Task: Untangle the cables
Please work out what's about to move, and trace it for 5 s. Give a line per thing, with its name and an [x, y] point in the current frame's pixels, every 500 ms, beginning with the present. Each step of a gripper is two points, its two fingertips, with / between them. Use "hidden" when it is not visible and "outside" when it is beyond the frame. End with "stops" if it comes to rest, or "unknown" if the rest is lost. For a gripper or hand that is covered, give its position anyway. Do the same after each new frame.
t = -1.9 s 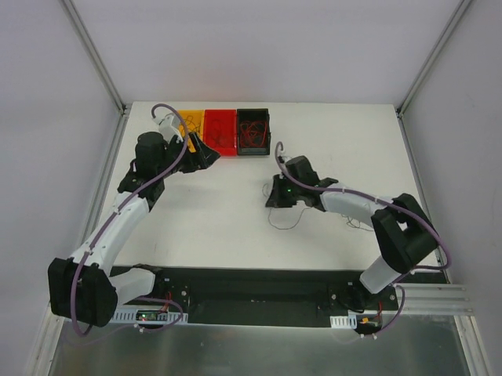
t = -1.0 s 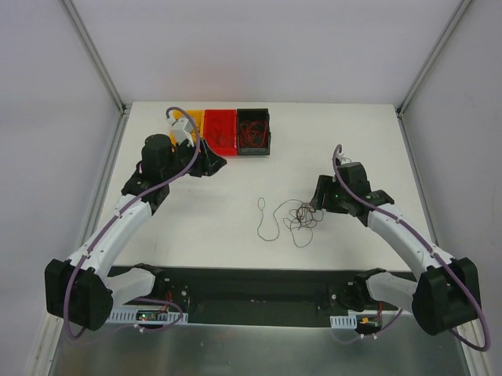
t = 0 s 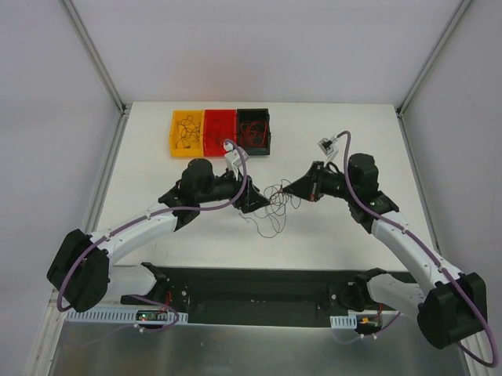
thin dark cable: [267, 211] [258, 210] [249, 209] [239, 208] [238, 208] [239, 214] [241, 219] [235, 221] [235, 221] [235, 219] [236, 209]
thin brown cable: [281, 201] [287, 191] [292, 181] [298, 171] [298, 182] [266, 222] [248, 235] [249, 238] [249, 238] [250, 236] [254, 228]
robot's left gripper: [260, 190]/[270, 200] [268, 189]/[273, 191] [243, 204]/[244, 204] [215, 196]/[219, 197] [205, 195]/[206, 195] [225, 196]/[226, 197] [230, 201]/[231, 202] stops
robot's right gripper: [284, 189]/[284, 189] [275, 180]/[275, 180] [310, 150]/[310, 150] [352, 145]/[352, 145] [370, 144]/[370, 144] [332, 194]/[345, 193] [263, 204]/[273, 200] [234, 219]/[239, 215] [233, 218]/[239, 212] [233, 220]/[240, 213] [243, 208]/[243, 208]

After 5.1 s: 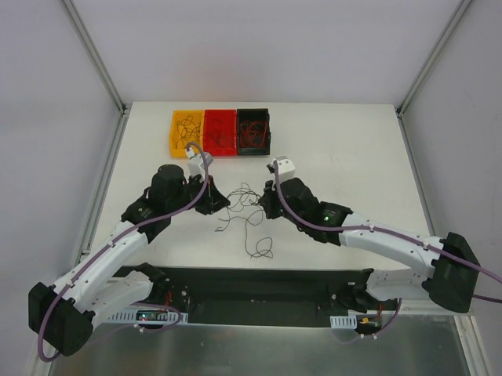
thin dark cable: [237, 206] [231, 220] [230, 215] [226, 211] [214, 199] [192, 201] [182, 194] [200, 197] [204, 208] stops
thin brown cable: [255, 226] [260, 222] [259, 224] [268, 218] [296, 204] [361, 174] [353, 208] [360, 212] [355, 211] stops
robot's left gripper: [229, 201]/[230, 201] [230, 204]/[230, 204] [230, 204]/[231, 204] [221, 201]/[222, 201] [183, 191]/[183, 191] [158, 195]/[159, 195] [157, 181]/[158, 181] [196, 176]/[197, 176] [171, 184]/[197, 180] [179, 207]/[202, 195] [173, 217]/[195, 201]
robot's right gripper: [261, 199]/[261, 199] [319, 186]/[319, 186] [258, 234]/[268, 219] [261, 223]/[261, 223] [337, 194]/[337, 194] [389, 174]/[389, 174] [362, 186]/[362, 186] [348, 194]/[348, 194] [342, 195]/[342, 195] stops

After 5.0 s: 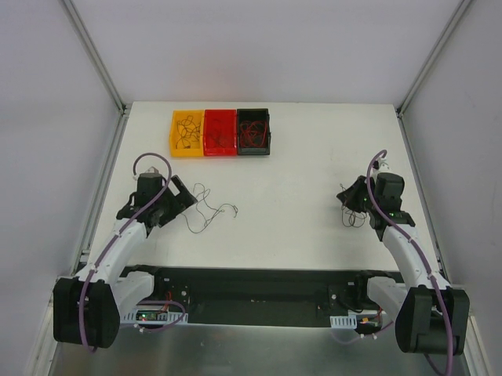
thin dark cable: [206, 208] [212, 207] [225, 204] [231, 208] [236, 213] [240, 216] [235, 221] [233, 222] [223, 203] [197, 160] [188, 134]
thin brown cable: [353, 211] [349, 212] [340, 213] [340, 213] [340, 213] [340, 213] [340, 213] [340, 213] [340, 213] [340, 213] hidden
robot's left gripper: [175, 215]/[196, 200] [190, 207]/[198, 202] [207, 195]/[208, 195] [232, 207]/[234, 208] [222, 207]/[238, 209] [216, 212]/[238, 211] [219, 216]/[241, 213] [230, 214]/[238, 213] [227, 203]/[227, 203] [176, 138]/[177, 138] [179, 116]/[180, 116]
robot's right gripper: [339, 195]/[339, 195] [336, 196]/[337, 196] [319, 192]/[341, 195] [276, 198]/[293, 199] [258, 210]/[273, 211] [253, 205]/[260, 206] [246, 206]/[246, 206] [237, 214]/[237, 214] [247, 201]/[251, 201] [295, 197]/[306, 194] [305, 200]/[317, 197]

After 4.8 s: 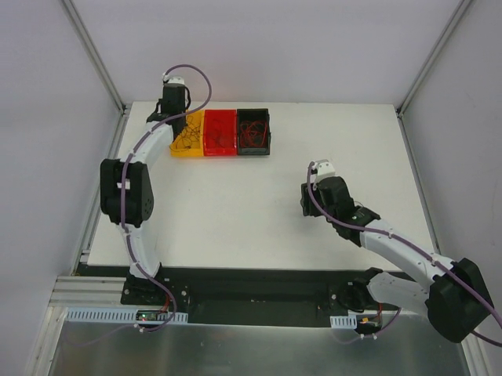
thin brown cable: hidden hidden hidden hidden [339, 213] [338, 212] [335, 210] [335, 210] [335, 210] [328, 209] [314, 207]
robot's left gripper: [173, 120]/[174, 120] [185, 130]/[186, 130] [179, 128]/[187, 130] [167, 102]/[188, 103] [204, 129]/[228, 127] [242, 165]/[264, 178] [234, 155]/[258, 169] stops
robot's right gripper: [302, 201]/[314, 198] [307, 197]/[319, 195] [307, 197]/[319, 194] [307, 196]/[319, 193] [315, 195]/[339, 198] [347, 213]/[364, 223] [305, 210]/[305, 210] [327, 197]/[342, 202] [335, 215]/[349, 220] [323, 218]/[332, 221] [303, 210]/[306, 212]

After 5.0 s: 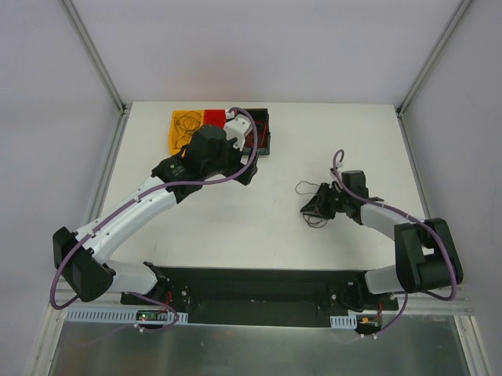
thin brown cable: [313, 207] [296, 208] [295, 209] [294, 212] [293, 215] [289, 206] [281, 200] [276, 202] [272, 200] [267, 198] [264, 197]
robot's left gripper: [233, 155]/[257, 169] [233, 155]/[256, 169] [237, 158]/[258, 171] [238, 159]/[259, 172] [238, 159]/[259, 172] [246, 162]/[263, 176] [270, 176]/[277, 186] [275, 185]/[280, 192] [276, 191]/[276, 192] [270, 187]/[270, 188] [238, 158]/[239, 158]
robot's right gripper: [301, 210]/[303, 211] [304, 205]/[308, 207] [293, 215]/[298, 216] [288, 213]/[293, 213] [290, 218]/[296, 217] [294, 203]/[294, 203] [287, 192]/[287, 192] [285, 194]/[285, 194] [281, 196]/[281, 196] [275, 197]/[280, 197] [309, 206]/[323, 207]

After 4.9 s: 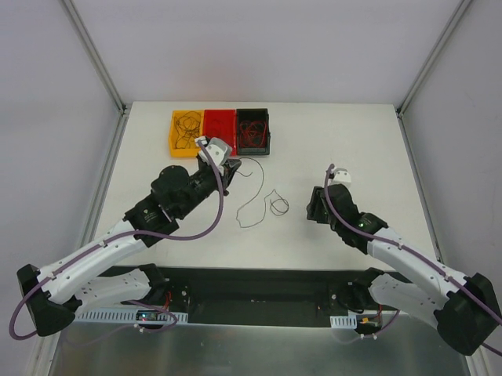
thin brown cable: [264, 197] [266, 198] [268, 199] [267, 200] [266, 199] [257, 189] [231, 123] [220, 127] [219, 138] stops
robot's left gripper: [240, 160]/[241, 161] [252, 167]/[253, 167] [279, 192]/[282, 194] [273, 188]/[288, 209] [275, 198]/[283, 216] [275, 199]/[275, 200] [241, 118]/[241, 119] [224, 104]/[225, 105] [219, 126]/[221, 126] [208, 126]/[222, 120] [222, 157]/[239, 162]
robot's right gripper: [308, 207]/[320, 208] [302, 203]/[320, 203] [310, 203]/[326, 205] [313, 201]/[329, 204] [314, 201]/[329, 204] [313, 201]/[329, 204] [313, 201]/[328, 204] [312, 203]/[327, 206] [312, 204]/[327, 207] [312, 202]/[327, 205] [318, 198]/[339, 197]

